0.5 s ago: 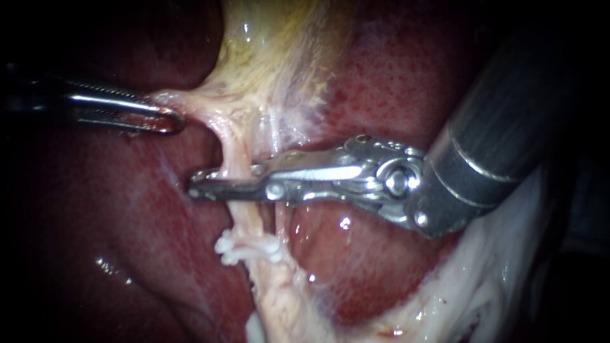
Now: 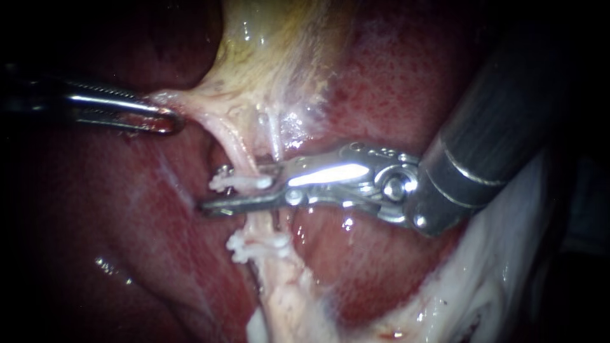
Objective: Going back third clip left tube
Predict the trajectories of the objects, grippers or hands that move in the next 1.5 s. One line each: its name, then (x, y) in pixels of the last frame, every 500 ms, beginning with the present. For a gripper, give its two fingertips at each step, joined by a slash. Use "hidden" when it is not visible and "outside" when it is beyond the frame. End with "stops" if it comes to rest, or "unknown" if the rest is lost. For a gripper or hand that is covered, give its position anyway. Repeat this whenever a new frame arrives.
left gripper: (181, 117)/(178, 129) (180, 117)/(177, 129) (179, 117)/(176, 129) (197, 118)/(193, 130)
right gripper: (218, 172)/(198, 208) (250, 169)/(230, 216) (327, 159)/(318, 221) (371, 156)/(369, 223)

